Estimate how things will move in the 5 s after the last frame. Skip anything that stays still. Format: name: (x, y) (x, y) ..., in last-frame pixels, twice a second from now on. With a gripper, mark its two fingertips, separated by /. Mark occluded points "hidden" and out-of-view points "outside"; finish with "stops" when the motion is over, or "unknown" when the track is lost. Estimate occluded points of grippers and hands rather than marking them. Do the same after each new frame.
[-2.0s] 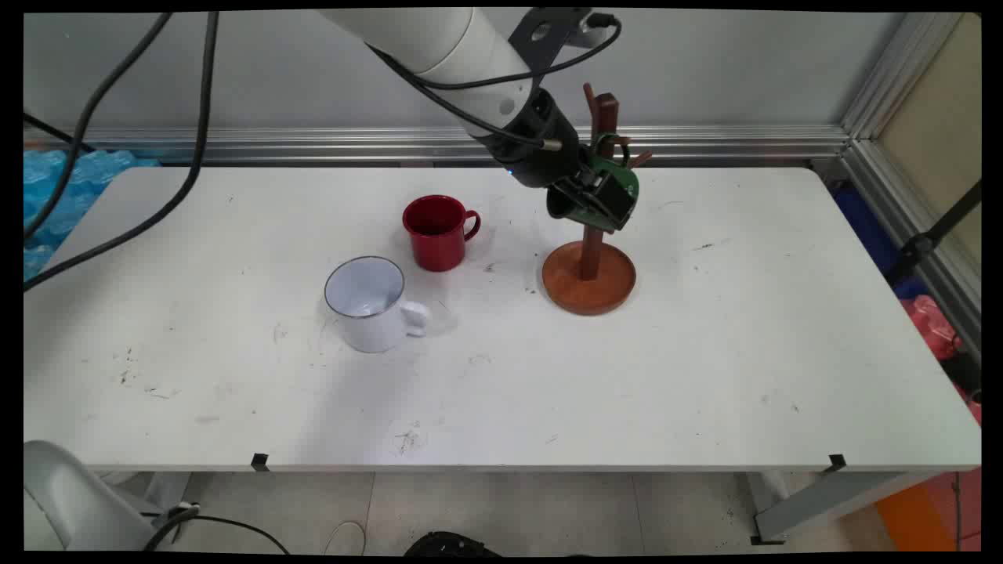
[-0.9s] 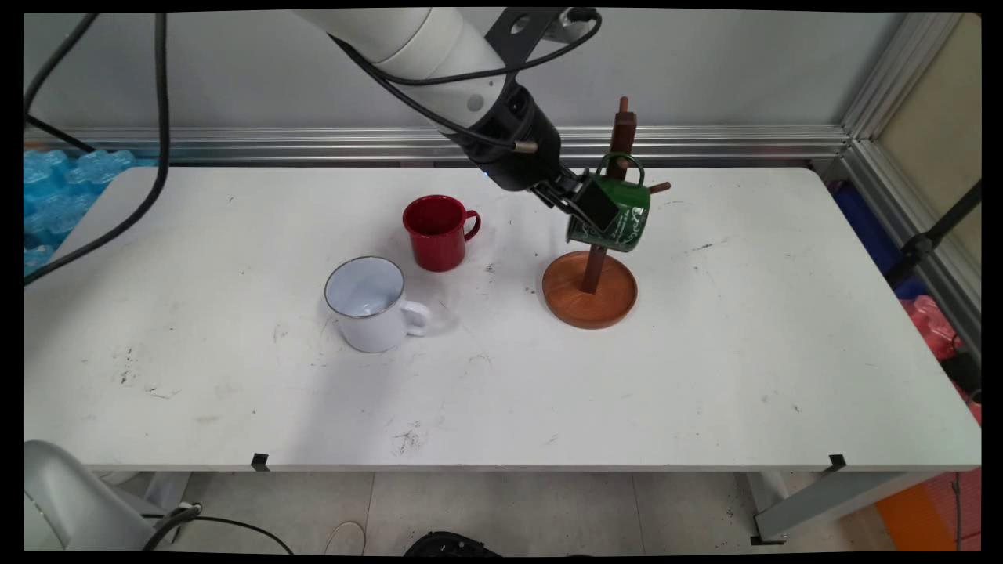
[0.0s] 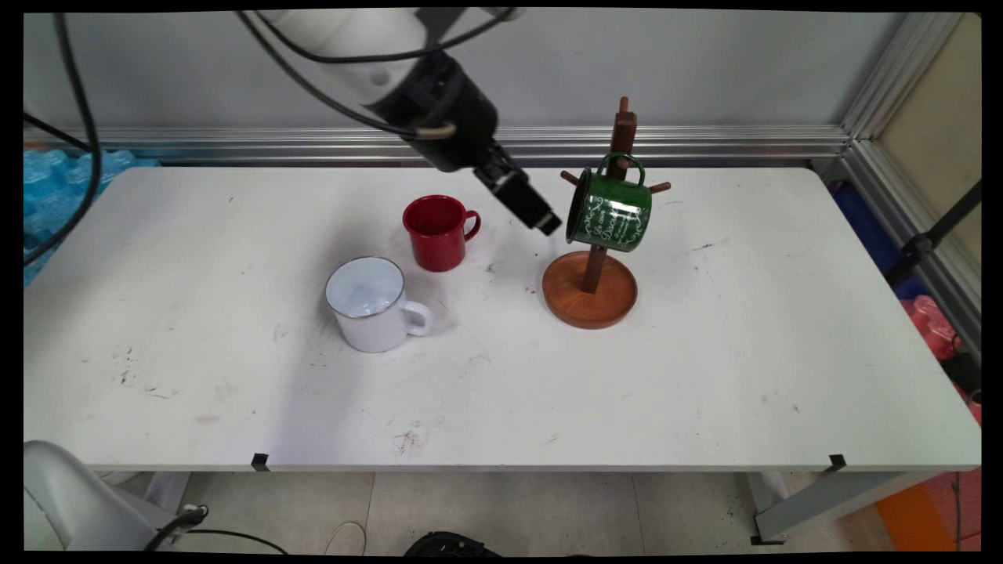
black two-finger gripper: (553, 227)/(550, 199) (481, 240)/(468, 186) (423, 253)/(421, 193) (365, 267)/(376, 201) (331, 269)/(352, 201) (323, 263)/(347, 195) (325, 256)/(348, 190) (358, 236)/(370, 178) (431, 211)/(422, 164) (511, 213)/(487, 171) (577, 221)/(555, 186)

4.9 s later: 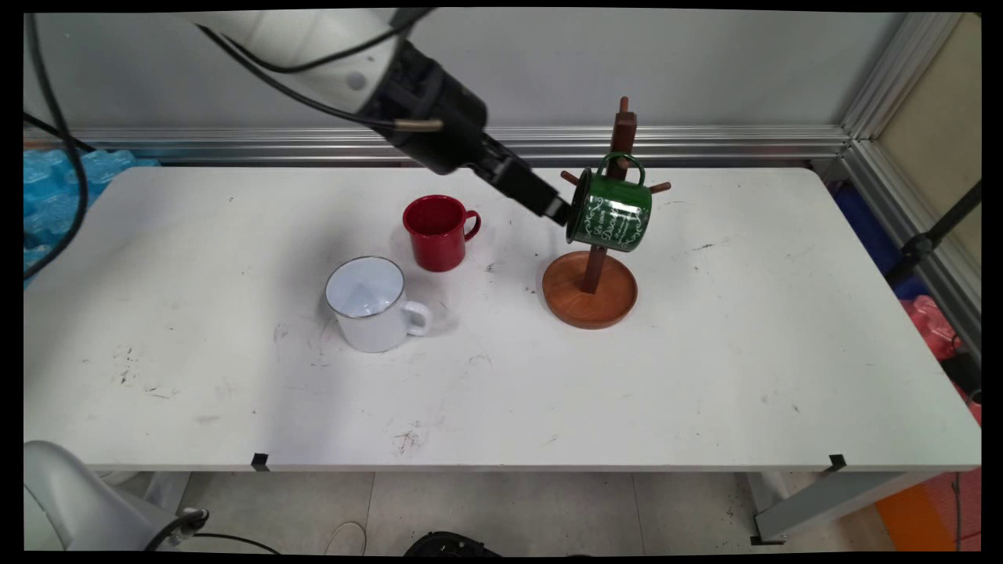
green enamel mug: (608, 208) (608, 208) (608, 208) (609, 208) (611, 208) (612, 208) (616, 206) (620, 202) stops
black two-finger gripper: (570, 219)/(549, 185) (616, 230)/(594, 197) (642, 238)/(620, 206) (645, 240)/(625, 213) (638, 238)/(623, 218) (631, 236)/(620, 222) (635, 231)/(626, 221) (643, 223)/(634, 214) (650, 216)/(640, 208) (654, 218)/(644, 208) (650, 226)/(641, 215)

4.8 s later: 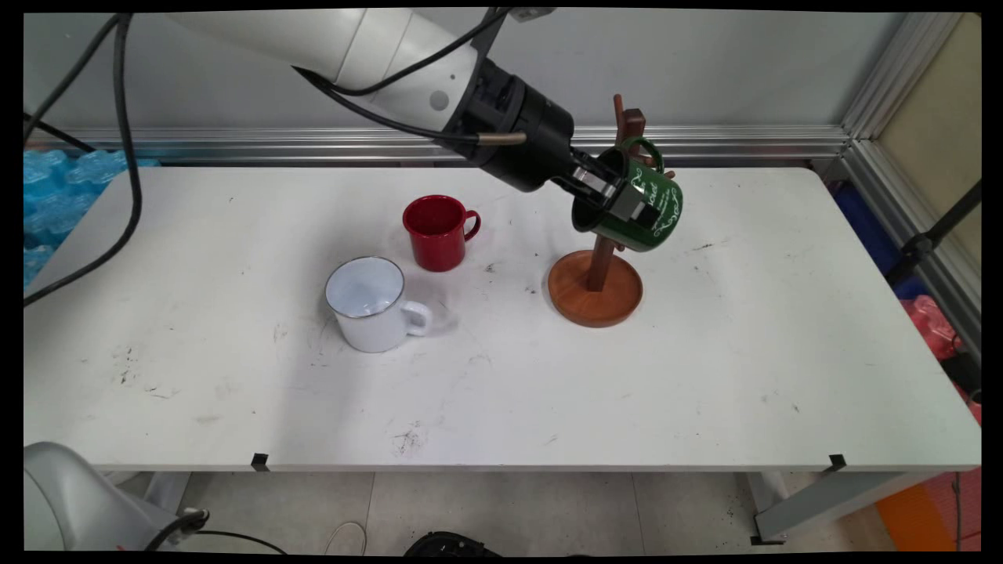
green enamel mug: (628, 197) (619, 208) (595, 217) (556, 225) (516, 238) (477, 257) (449, 280) (430, 305) (435, 324) (440, 343) (445, 357)
black two-finger gripper: (655, 221)/(646, 210) (643, 235)/(635, 224) (617, 247)/(610, 236) (568, 259)/(564, 248) (519, 276)/(519, 264) (476, 296)/(479, 283) (448, 318)/(451, 304) (428, 343)/(431, 329) (434, 362)/(437, 347) (440, 380)/(442, 366) (446, 393)/(447, 379)

